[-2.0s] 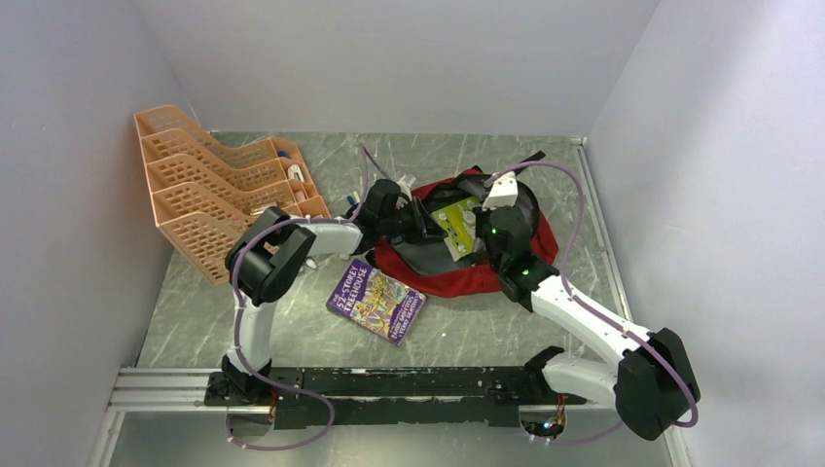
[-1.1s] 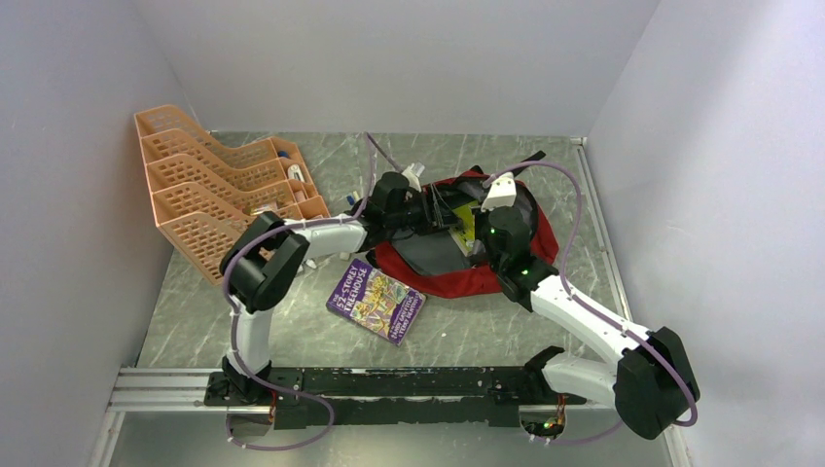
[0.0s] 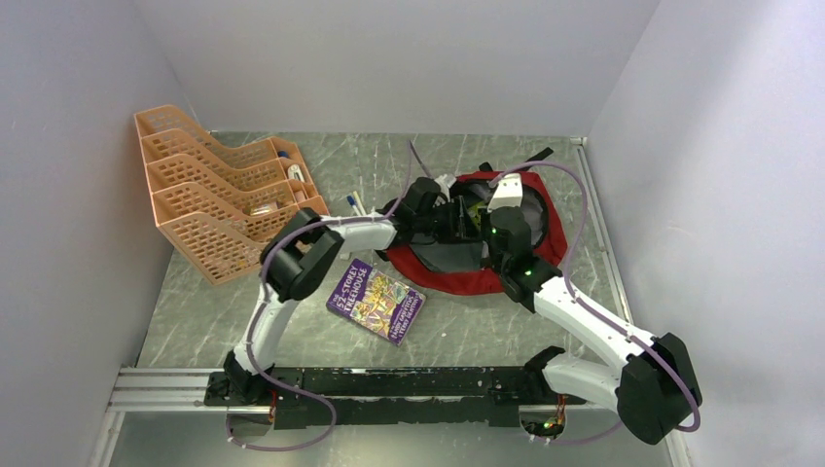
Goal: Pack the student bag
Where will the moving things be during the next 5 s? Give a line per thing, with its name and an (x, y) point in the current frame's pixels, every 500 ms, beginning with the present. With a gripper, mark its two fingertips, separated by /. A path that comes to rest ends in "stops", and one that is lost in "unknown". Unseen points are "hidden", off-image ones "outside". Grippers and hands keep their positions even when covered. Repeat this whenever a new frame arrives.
robot's left gripper: (468, 241)/(482, 238) (403, 220)/(427, 221) (313, 243)/(347, 242) (312, 258)/(347, 258) (317, 275)/(351, 273) (312, 287)/(342, 273) (314, 294)/(342, 277) (317, 307)/(344, 288) (319, 312)/(345, 293) (336, 306)/(355, 287) (353, 302)/(366, 287)
robot's right gripper: (494, 208)/(495, 208) (495, 215)/(513, 216) (486, 206)/(517, 213) (438, 262)/(463, 266) (409, 299)/(435, 303) (397, 291)/(422, 281) (382, 290)/(394, 282) (389, 284)/(393, 282) (396, 283)/(396, 283) stops

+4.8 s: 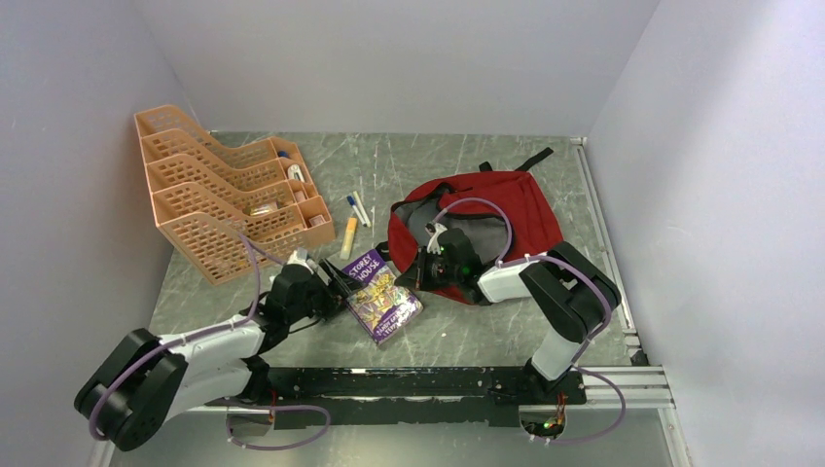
purple book: (378, 297) (379, 295) (380, 279) (378, 258) (383, 253) (389, 277) (385, 280) (384, 283) (388, 285) (380, 276) (384, 272)
robot's left gripper: (349, 303)/(365, 285) (361, 305)/(367, 300) (370, 290)/(373, 289) (362, 254)/(366, 256) (367, 241)/(371, 245) (380, 273)/(382, 279) (380, 277)/(381, 284) (381, 282)/(382, 288) (372, 252)/(383, 290) (359, 245)/(370, 293) (364, 261)/(366, 304)
robot's right gripper: (400, 283)/(400, 283) (400, 283)/(400, 283) (410, 280)/(422, 278) (437, 221)/(455, 209) (414, 236)/(428, 204) (408, 265)/(413, 231) (405, 287)/(406, 255) (400, 287)/(400, 272) (402, 287)/(403, 278) (405, 275)/(405, 265) (415, 271)/(415, 259)

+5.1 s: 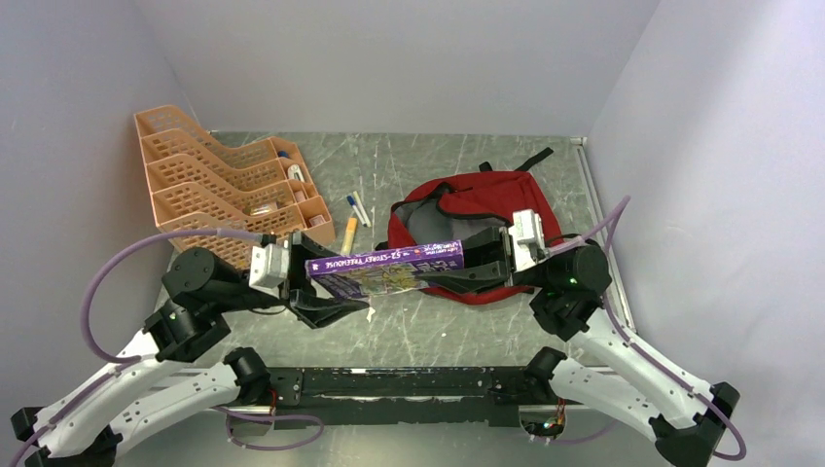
purple book: (385, 271) (388, 271) (394, 267) (395, 255) (364, 240) (348, 242) (340, 244) (339, 247) (340, 249) (379, 254) (409, 244)
robot's left gripper: (368, 268)/(369, 302) (378, 278)/(377, 289) (381, 276)/(381, 285) (377, 260)/(380, 266) (348, 252)/(354, 255) (332, 257)/(339, 258) (328, 258)/(334, 259) (326, 259)/(333, 260) (327, 262)/(334, 264) (367, 266)/(373, 267) (400, 254)/(405, 252)
robot's right gripper: (417, 269)/(416, 257) (420, 271)/(419, 260) (420, 271)/(423, 237) (454, 235)/(474, 211) (464, 208)/(493, 204) (443, 246)/(470, 236) (447, 248)/(470, 234) (459, 243)/(472, 234) (466, 232)/(466, 232) (472, 222)/(472, 222) (465, 221)/(465, 221)

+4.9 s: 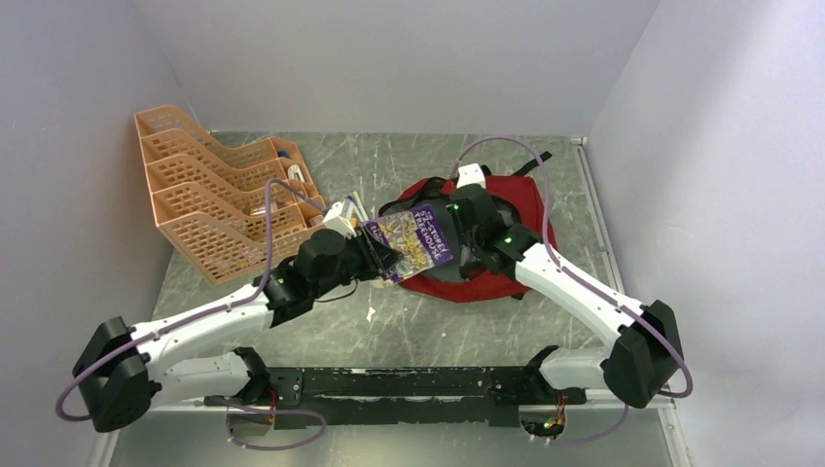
purple book: (407, 244) (423, 241) (447, 234) hidden hidden hidden hidden hidden (477, 228) stops
robot's left gripper: (396, 256)/(401, 254) (417, 253)/(421, 250) (455, 242)/(459, 239) (484, 234)/(487, 232) (494, 233)/(497, 231) (484, 234)/(502, 223) (464, 238)/(484, 228) (449, 234)/(471, 227) (408, 232)/(436, 229) (356, 230)/(391, 231) (361, 221)/(390, 224)

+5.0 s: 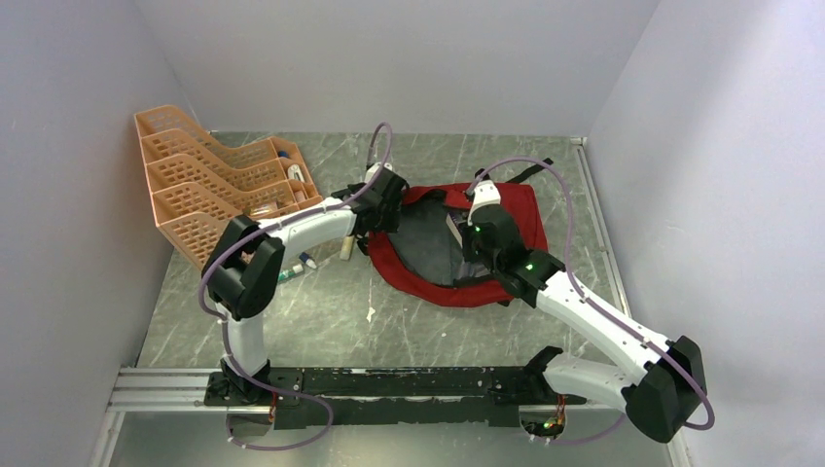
red backpack: (460, 244) (458, 242) (464, 231) (468, 205) (474, 161) (467, 214) (458, 228) stops
purple book: (477, 228) (477, 228) (476, 223) (465, 200) (473, 165) (462, 203) hidden hidden hidden hidden hidden
robot's left gripper: (361, 222)/(389, 225) (375, 232)/(375, 232) (394, 224)/(394, 224) (427, 153)/(427, 153) (436, 137)/(436, 137) (431, 266)/(431, 266) (407, 288)/(410, 289) (386, 258)/(414, 265) (390, 256)/(413, 262) (392, 263)/(394, 264) (394, 264)/(394, 264)
robot's right gripper: (465, 236)/(465, 236) (474, 234)/(474, 234) (487, 205)/(487, 205) (502, 146)/(502, 146) (505, 88)/(505, 88) (477, 172)/(479, 172) (440, 223)/(464, 218) (456, 202)/(484, 200) (467, 200)/(495, 200) (495, 190)/(512, 195) (483, 201)/(490, 203)

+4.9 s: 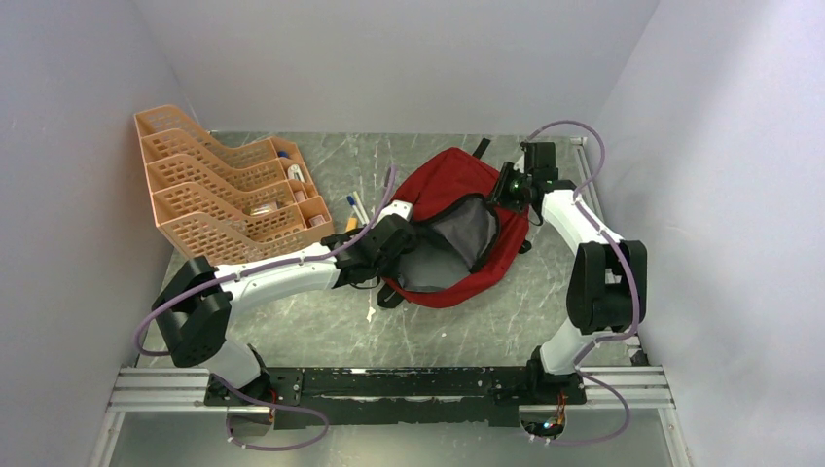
robot's right gripper: (486, 200)/(493, 203) (455, 220)/(461, 222) (437, 247)/(444, 249) (462, 183)/(474, 186) (442, 206)/(448, 208) (419, 254)/(425, 254) (434, 230)/(450, 229) (436, 259)/(445, 259) (408, 292)/(418, 291) (439, 244)/(453, 244) (430, 289)/(439, 288)

